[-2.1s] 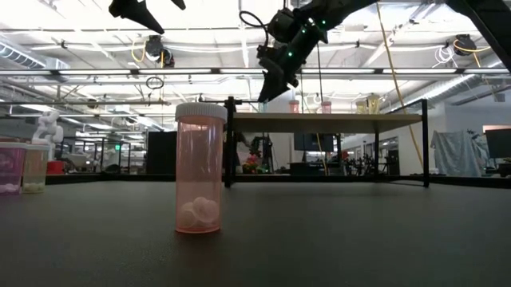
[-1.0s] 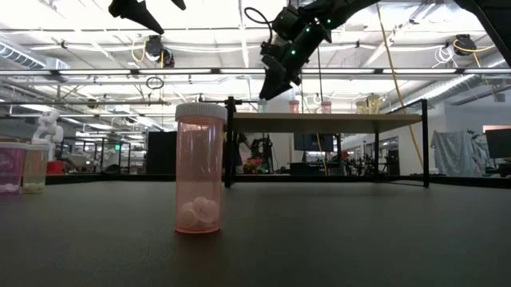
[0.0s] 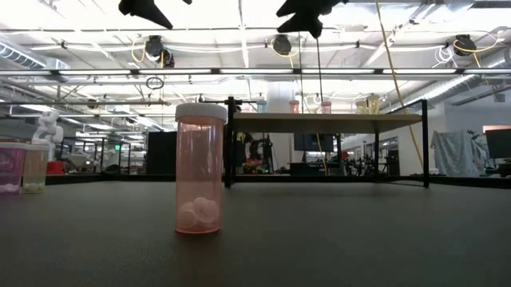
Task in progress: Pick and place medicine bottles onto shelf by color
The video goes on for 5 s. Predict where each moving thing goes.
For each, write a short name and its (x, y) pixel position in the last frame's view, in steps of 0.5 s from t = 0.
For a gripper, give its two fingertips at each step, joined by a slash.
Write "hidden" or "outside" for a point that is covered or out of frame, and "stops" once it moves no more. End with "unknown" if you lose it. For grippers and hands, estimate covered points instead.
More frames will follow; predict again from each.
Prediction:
left gripper: (172, 28)/(191, 3) (180, 22)/(193, 0) (187, 11)/(193, 0) (185, 1)/(192, 0) (237, 7)/(235, 0) (237, 10)/(235, 0) (238, 11)/(235, 0) (226, 13)/(224, 0) (173, 16)/(179, 0) (143, 14)/(152, 0) (141, 7)/(150, 0)
right gripper: (277, 14)/(278, 30) (276, 2)/(280, 18) (271, 0)/(274, 5) outside outside outside outside (402, 26)/(463, 97) (325, 32)/(352, 78) (299, 25)/(300, 51) (339, 8)/(338, 27)

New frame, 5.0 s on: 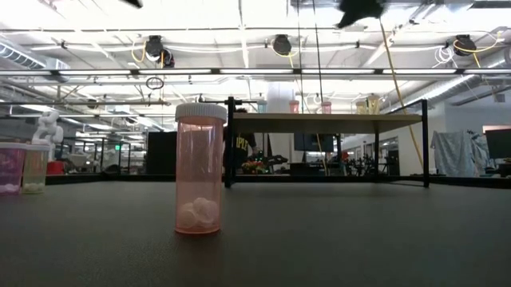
left gripper: (141, 7)/(150, 0) (147, 8)/(156, 0) (154, 8)/(161, 0) outside outside outside outside outside outside outside outside
right gripper: (339, 8)/(338, 27) (292, 5)/(297, 23) (246, 1)/(257, 18) outside outside outside outside outside outside (275, 0)/(278, 0) outside

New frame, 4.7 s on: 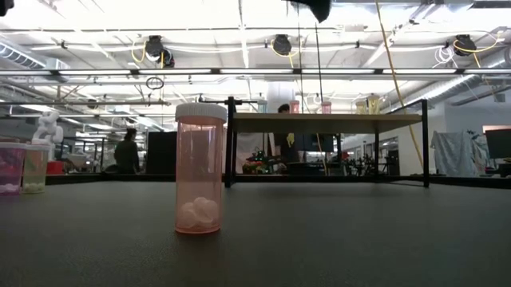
pink pill bottle with white cap: hidden hidden hidden hidden (150, 30) (211, 11) (216, 12) hidden hidden hidden hidden
left gripper: outside outside outside outside (136, 11)/(158, 7) (195, 2)/(214, 0) (200, 2)/(221, 0) outside outside outside outside
right gripper: (275, 0)/(278, 0) outside outside outside (227, 0)/(222, 25) (214, 1)/(213, 37) (204, 2)/(210, 32) outside outside outside outside

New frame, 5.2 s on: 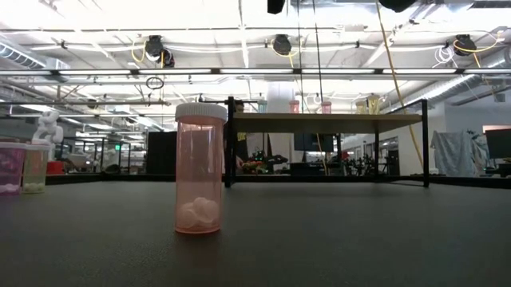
pink pill bottle with white cap: hidden (260, 177) (265, 180) (270, 184) (271, 184) (275, 184) (275, 183) (255, 138) (277, 55) (316, 65) (333, 84)
left gripper: outside outside outside (179, 44)/(184, 32) (165, 46)/(171, 33) (162, 46)/(168, 33) (162, 46)/(168, 33) (158, 49)/(163, 37) (165, 53)/(168, 43) (196, 47)/(203, 38) (206, 46)/(214, 38)
right gripper: outside outside outside (263, 166)/(295, 170) (252, 174)/(289, 186) (259, 184)/(289, 195) (260, 187)/(283, 195) (239, 122)/(245, 136) (268, 36)/(274, 47) (308, 50)/(317, 56) (326, 70)/(336, 76)

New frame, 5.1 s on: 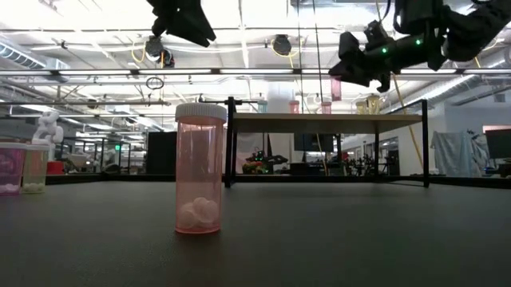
pink pill bottle with white cap: (335, 87) (338, 99) (334, 102) stops
left gripper: (207, 46)/(215, 38) (207, 46)/(214, 39) (204, 49)/(212, 42) (204, 49)/(212, 43) (204, 50)/(211, 44) (201, 52)/(208, 46) (200, 54)/(207, 47) (200, 54)/(207, 47) (200, 54)/(206, 47) (204, 49)/(209, 41) (202, 23)/(208, 15)
right gripper: (329, 73)/(339, 79) (330, 86)/(342, 92) (326, 89)/(338, 96) (327, 92)/(339, 98) (327, 92)/(340, 99) (326, 89)/(340, 97) (324, 74)/(334, 82) (327, 52)/(336, 60) (335, 16)/(345, 24) (330, 24)/(337, 33) (290, 2)/(294, 15)

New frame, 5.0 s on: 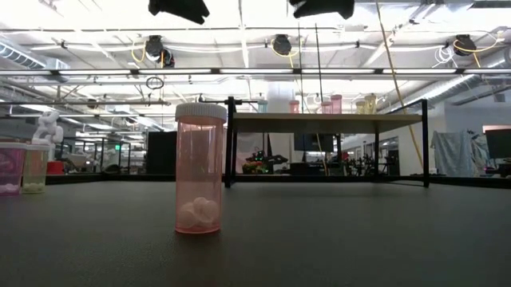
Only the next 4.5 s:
orange pill bottle with white cap: (200, 167) (200, 167) (200, 167) (200, 167) (200, 167) (200, 167) (200, 167) (200, 167) (199, 166) (262, 65)
left gripper: (202, 23)/(208, 15) (176, 26)/(180, 16) (165, 10)/(168, 0) outside outside outside outside outside outside outside
right gripper: (290, 2)/(294, 15) (279, 0)/(280, 0) outside outside outside (192, 48)/(187, 54) (183, 86)/(181, 79) (175, 124)/(176, 104) (179, 125)/(180, 116) (241, 41)/(257, 22)

